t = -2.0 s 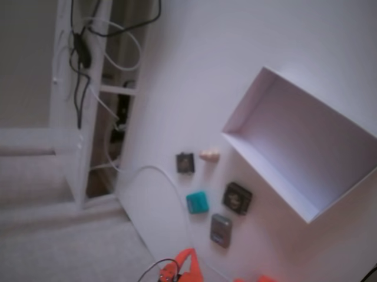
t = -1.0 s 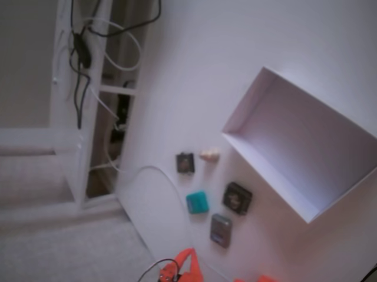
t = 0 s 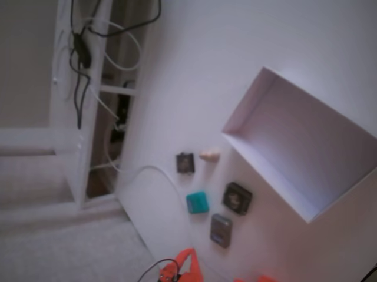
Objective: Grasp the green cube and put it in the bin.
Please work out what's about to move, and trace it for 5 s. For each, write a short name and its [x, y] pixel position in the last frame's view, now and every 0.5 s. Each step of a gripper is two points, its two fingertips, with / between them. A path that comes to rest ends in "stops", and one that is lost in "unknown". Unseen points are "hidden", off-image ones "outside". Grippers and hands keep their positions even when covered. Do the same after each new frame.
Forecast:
orange gripper: [191, 249]/[194, 249] [191, 249]/[194, 249] [132, 254]/[137, 254] [90, 227]/[101, 231] [60, 194]/[79, 203] [85, 179]/[149, 220] [137, 159]/[187, 208] [143, 170]/[191, 216] [146, 180]/[191, 222] [168, 179]/[204, 222] [177, 179]/[210, 220]

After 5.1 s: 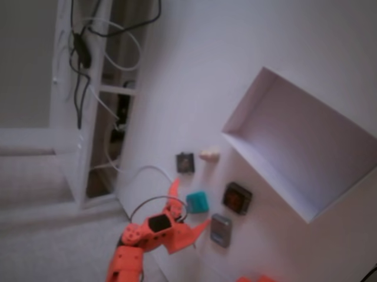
green cube: [197, 203] [197, 203] [197, 202] [196, 201] [195, 200] [195, 202] [192, 198] [188, 195] [153, 173] [197, 159] [262, 142]
orange gripper: [178, 179]/[210, 219] [183, 180]/[207, 215] [186, 183]/[206, 213] [189, 185]/[205, 212] [192, 188]/[203, 210] [193, 190]/[203, 212] [188, 186]/[200, 207] [183, 184]/[195, 204] [147, 161]/[163, 182] [197, 141]/[205, 173] [251, 115]/[254, 165]

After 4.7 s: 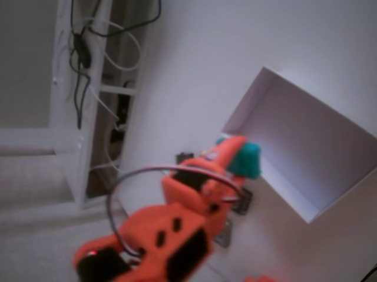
green cube: [239, 157] [276, 132] [283, 126] [278, 136] stops
orange gripper: [244, 137]/[244, 176] [256, 100]/[260, 157] [254, 63]/[271, 141] [76, 169]/[140, 192] [75, 245]/[141, 245] [121, 249]/[177, 253] [179, 249]/[191, 250] [191, 249]/[194, 249] stops

